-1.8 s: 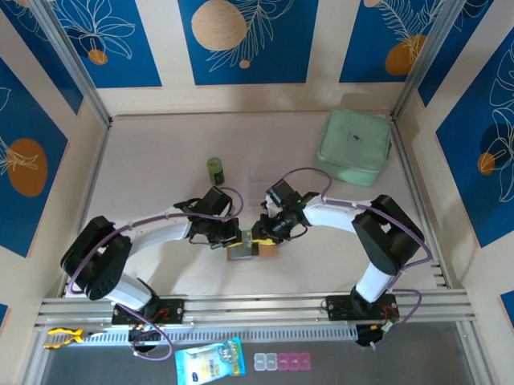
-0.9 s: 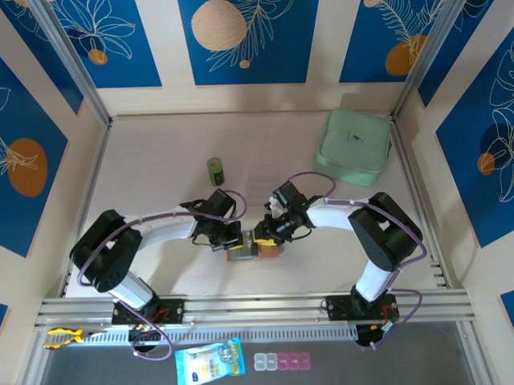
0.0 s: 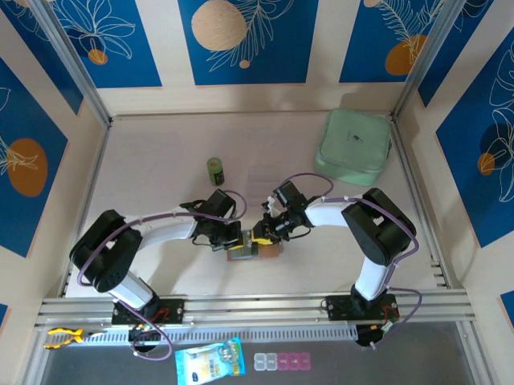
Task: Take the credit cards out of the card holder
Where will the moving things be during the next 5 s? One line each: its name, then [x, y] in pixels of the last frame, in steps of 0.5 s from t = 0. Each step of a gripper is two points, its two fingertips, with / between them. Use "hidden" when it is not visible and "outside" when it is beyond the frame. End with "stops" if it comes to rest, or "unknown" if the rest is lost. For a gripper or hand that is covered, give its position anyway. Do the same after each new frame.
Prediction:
black credit card: [250, 243] [250, 242] [259, 240] [271, 214] [278, 192] [270, 184] [267, 189] [266, 195] stops
robot's left gripper: [241, 246]/[241, 245] [241, 246]/[241, 246] [240, 245]/[241, 245] [235, 226]/[239, 225] [225, 217]/[228, 215] [221, 215]/[225, 213] [219, 215]/[223, 213] [219, 218]/[222, 215] stops
robot's right gripper: [253, 239]/[257, 241] [255, 239]/[257, 240] [264, 237]/[265, 237] [276, 216]/[277, 215] [281, 189]/[281, 188] [270, 181]/[270, 180] [270, 188]/[270, 188] [269, 195]/[269, 194] [266, 197]/[267, 194] [269, 187]/[270, 183] [268, 190]/[268, 189]

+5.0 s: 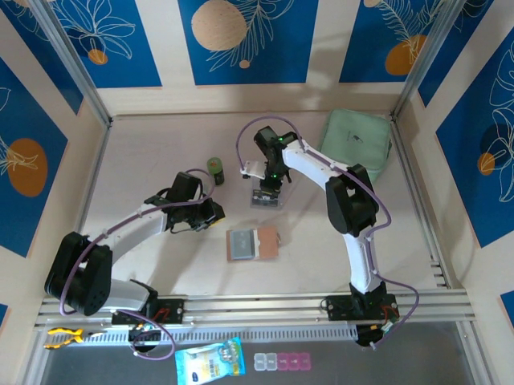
robot's left gripper: [220, 219]/[223, 217] [220, 219]/[224, 216] [223, 219]/[227, 217] [224, 222]/[228, 220] [225, 222]/[229, 220] [226, 222]/[230, 220] [227, 222]/[231, 220] [228, 230]/[230, 229] [227, 246]/[228, 245] stops
robot's right gripper: [268, 190]/[268, 189] [265, 183]/[267, 180] [277, 198]/[282, 198] [280, 177]/[292, 182] [272, 174]/[283, 179] [266, 169]/[276, 175] [262, 168]/[272, 173] [249, 202]/[261, 205] [242, 226]/[253, 229] [239, 236]/[250, 239] [236, 237]/[246, 239]

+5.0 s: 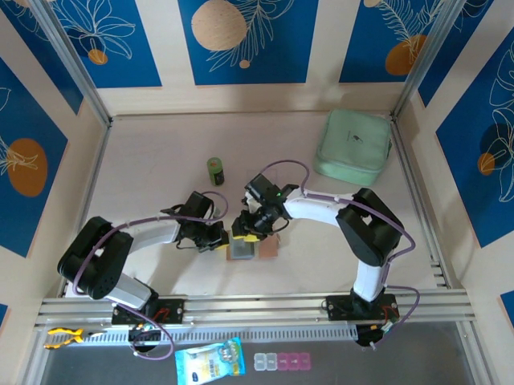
robot's left gripper: [227, 245]/[228, 244] [227, 245]/[228, 244] [227, 245]/[228, 244] [229, 239]/[233, 237] [238, 244]/[243, 241] [243, 239]/[247, 237] [256, 236]/[264, 232] [261, 237]/[272, 233] [240, 234]/[246, 232] [232, 244]/[235, 243] [230, 248]/[233, 246]
robot's right gripper: [236, 237]/[246, 239] [239, 241]/[249, 243] [244, 242]/[255, 244] [246, 241]/[256, 244] [248, 241]/[256, 244] [253, 232]/[261, 235] [269, 222]/[277, 226] [276, 224]/[284, 228] [259, 230]/[268, 234] [252, 236]/[260, 239] [246, 239]/[254, 242]

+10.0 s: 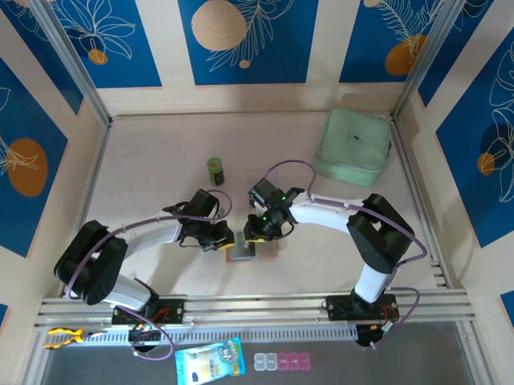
black VIP credit card: [247, 245] [247, 245] [247, 245] [247, 245] [250, 243] [253, 241] [257, 236] [261, 218] [266, 199] [265, 192] [263, 193]
robot's left gripper: [230, 244]/[233, 243] [237, 243]/[237, 242] [236, 245]/[237, 245] [236, 246]/[237, 245] [236, 246]/[237, 245] [236, 246]/[237, 245] [236, 245]/[237, 245] [235, 236]/[238, 235] [226, 231]/[229, 229] [221, 231]/[224, 229] [220, 232]/[223, 230]
robot's right gripper: [249, 238]/[255, 239] [251, 240]/[258, 241] [253, 241]/[259, 242] [250, 241]/[256, 243] [251, 242]/[254, 243] [255, 239]/[257, 240] [264, 235]/[264, 235] [278, 207]/[279, 206] [274, 192]/[274, 191] [269, 188]/[269, 187] [267, 191]/[267, 190]

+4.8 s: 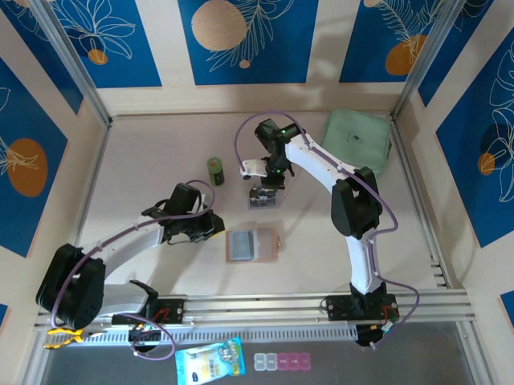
robot's left gripper: [221, 231]/[224, 229] [220, 232]/[223, 231] [221, 234]/[225, 232] [221, 235]/[224, 233] [221, 235]/[224, 233] [223, 236]/[226, 234] [228, 241]/[230, 240] [227, 247]/[228, 247] stops
robot's right gripper: [267, 187]/[267, 187] [268, 190]/[268, 188] [265, 183]/[265, 181] [263, 183]/[263, 180] [262, 189]/[263, 181] [261, 184]/[264, 177] [260, 203]/[264, 201] [250, 223]/[254, 223] [241, 238]/[249, 240] [240, 241]/[247, 243] [243, 244]/[250, 245]

